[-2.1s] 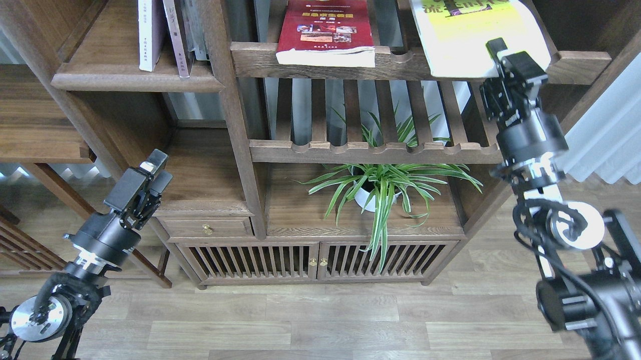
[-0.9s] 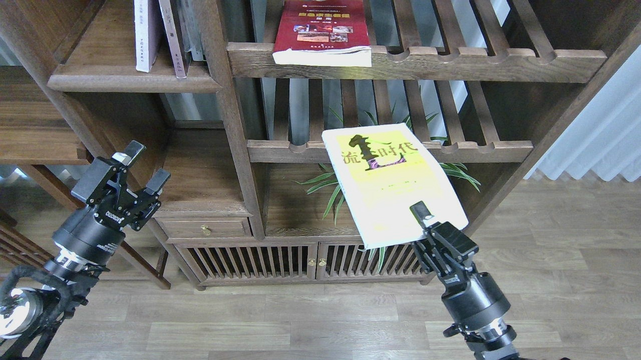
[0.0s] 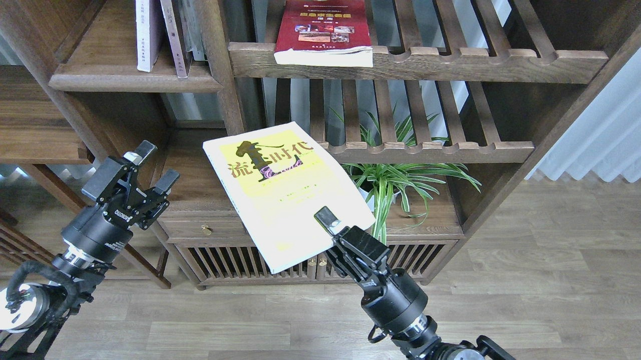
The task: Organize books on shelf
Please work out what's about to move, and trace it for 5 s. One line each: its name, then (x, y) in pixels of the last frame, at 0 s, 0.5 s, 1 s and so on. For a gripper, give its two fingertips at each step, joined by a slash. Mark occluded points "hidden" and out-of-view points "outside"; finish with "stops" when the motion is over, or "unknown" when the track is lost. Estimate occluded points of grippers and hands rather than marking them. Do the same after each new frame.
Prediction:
yellow-green book: (288, 195) (271, 193) (261, 191) (258, 184) (216, 178) (138, 168) (52, 101) (7, 17) (62, 12) (106, 8) (113, 8)
robot's left gripper: (160, 149)/(200, 179) (172, 121)/(212, 150) (233, 142)/(247, 153) (236, 142)/(238, 143) (191, 144)/(193, 146) (121, 130)/(123, 132) outside outside outside outside outside
robot's right gripper: (312, 205)/(309, 208) (300, 204)/(297, 206) (283, 204)/(279, 207) (285, 201)/(278, 207) (345, 173)/(303, 203) (363, 166)/(322, 192) (356, 160)/(315, 187) (352, 158)/(311, 185) stops

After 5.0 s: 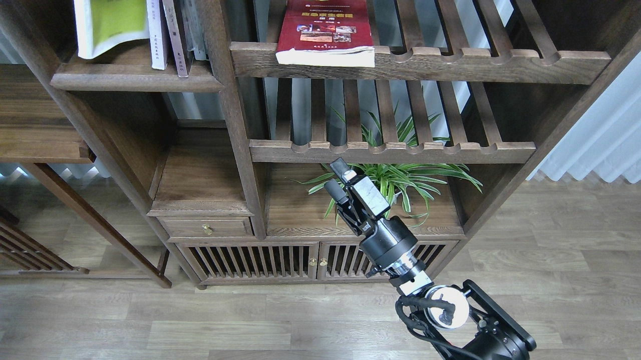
yellow-green book: (113, 8) (124, 18) (125, 22) (112, 26) stops
robot's left gripper: outside outside outside outside (99, 6)/(126, 62) (169, 156)/(196, 198) (165, 199)/(190, 239) (161, 204)/(186, 244) (161, 205)/(186, 244) (158, 203)/(183, 242) (148, 200)/(175, 239)
robot's right gripper: (351, 155)/(310, 181) (352, 155)/(311, 181) (354, 161)/(312, 187) (354, 152)/(312, 178) (349, 129)/(308, 156) (351, 105)/(308, 132) (352, 55)/(306, 83) (351, 51)/(304, 78) (349, 39)/(303, 67) (348, 38)/(302, 66) (321, 49)/(311, 56)

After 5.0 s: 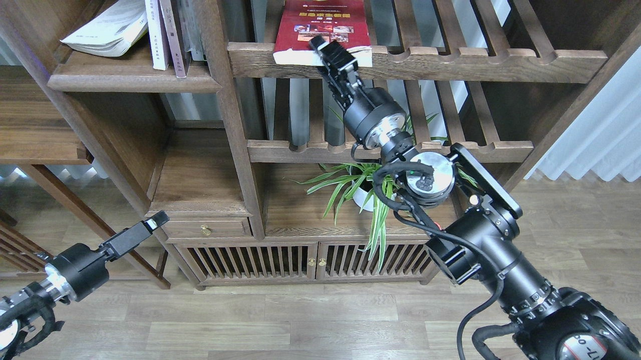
red book: (324, 23) (321, 26) (329, 16) (359, 61) (368, 141) (328, 215) (305, 254) (293, 270) (281, 283) (268, 292) (264, 296)
robot's left gripper: (148, 200)/(175, 238) (126, 215)/(155, 252) (123, 228)/(154, 262) (123, 236)/(156, 266) (126, 243)/(159, 270) (139, 249)/(174, 271) (163, 252)/(195, 276) (192, 249)/(220, 279) (215, 254)/(242, 289) (238, 260)/(264, 297) (264, 279)/(265, 281)
robot's right gripper: (322, 48)/(312, 56) (301, 50)/(299, 52) (317, 50)/(314, 52) (337, 91)/(334, 93) (354, 183)/(352, 185) (315, 261)/(313, 264) (302, 292)/(300, 296) (297, 300)/(295, 306) (288, 314)/(286, 321) (273, 327)/(272, 333) (271, 329)/(270, 336)

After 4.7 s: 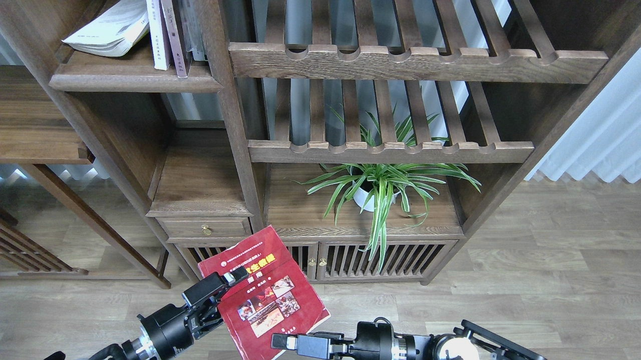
red book: (263, 295) (264, 297) (216, 274) (158, 236) (112, 207) (68, 154) (40, 68) (41, 0) (74, 0) (78, 0) (88, 0)
robot's left gripper: (247, 268)/(266, 296) (266, 281)/(266, 282) (216, 261)/(216, 261) (151, 215)/(151, 215) (120, 196)/(120, 196) (73, 152)/(73, 152) outside outside outside outside outside
robot's right gripper: (271, 330)/(270, 336) (272, 322)/(270, 333) (320, 269)/(307, 317) (349, 226)/(328, 265) (338, 199)/(308, 234) (337, 209)/(307, 243) (335, 215)/(306, 250) (332, 221)/(303, 257) stops

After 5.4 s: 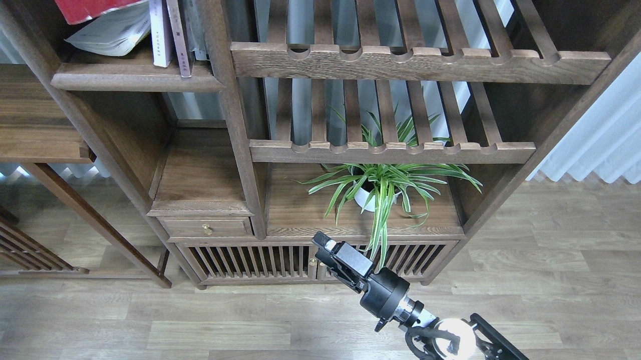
yellow-green book: (113, 27) (121, 25) (127, 24) (132, 23) (110, 28) stops
red book: (98, 0) (129, 0) (145, 0) (162, 0) hidden hidden hidden hidden (30, 0) (48, 0) (72, 0)
white-spined book: (160, 26) (172, 23) (179, 21) (181, 21) (160, 27) stops

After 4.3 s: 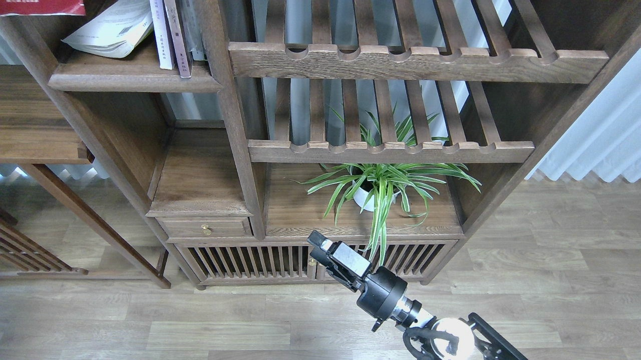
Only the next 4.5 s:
red book: (40, 0) (64, 0) (88, 0) (111, 0) (126, 2) (136, 14) (143, 20) stops
robot's left gripper: outside outside outside outside outside outside outside outside/(157, 11) outside/(147, 22) (159, 11)/(195, 48)
robot's right gripper: (327, 218)/(296, 255) (329, 217)/(298, 253) (329, 218)/(298, 254) (330, 220)/(299, 257) (330, 221)/(299, 257) (331, 220)/(300, 255) (331, 219)/(300, 255) (333, 213)/(302, 248) (337, 205)/(305, 239) (342, 193)/(309, 225)

